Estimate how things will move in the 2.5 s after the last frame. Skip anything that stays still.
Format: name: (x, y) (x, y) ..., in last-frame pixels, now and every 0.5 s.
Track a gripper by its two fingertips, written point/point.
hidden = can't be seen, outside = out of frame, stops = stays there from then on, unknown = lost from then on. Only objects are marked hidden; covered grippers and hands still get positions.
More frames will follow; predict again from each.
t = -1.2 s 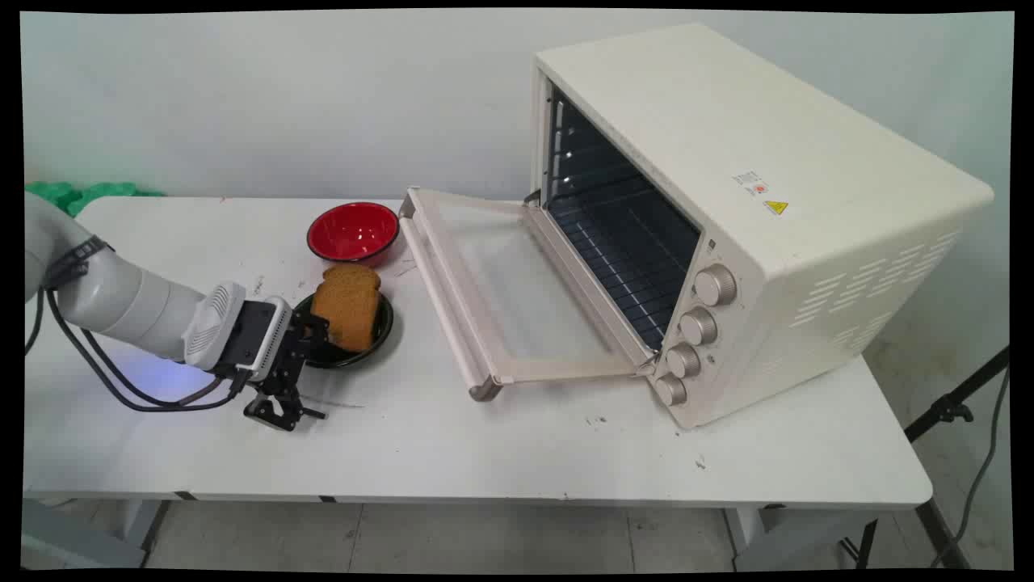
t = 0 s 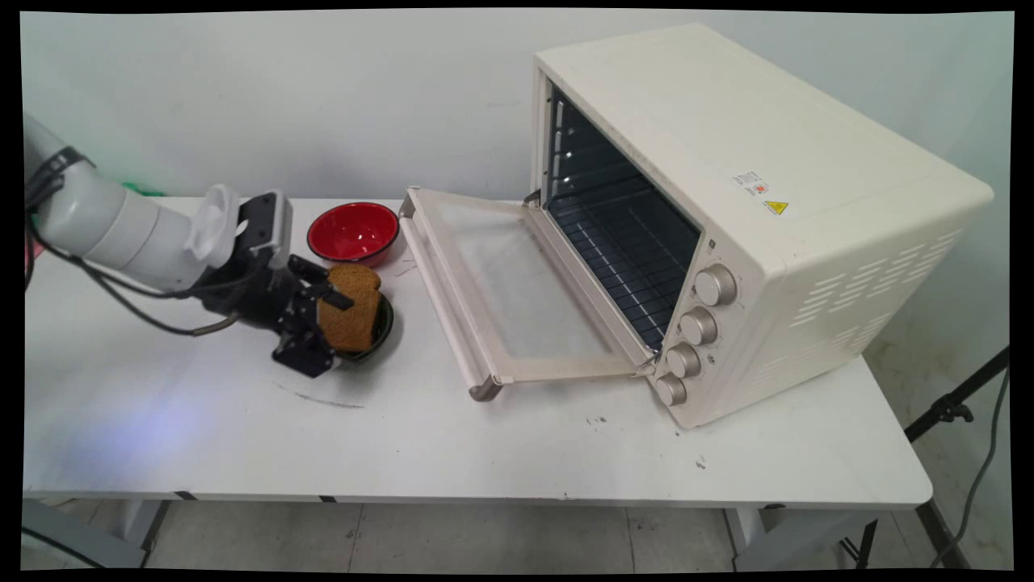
glass oven door with handle: (514, 288) (514, 288) (514, 288) (514, 288) (517, 282) (527, 267)
black robot gripper: (351, 304)/(338, 362) (390, 308)/(381, 343) (429, 313)/(424, 324) (453, 312)/(450, 320) (460, 301)/(459, 309) (470, 270)/(469, 278)

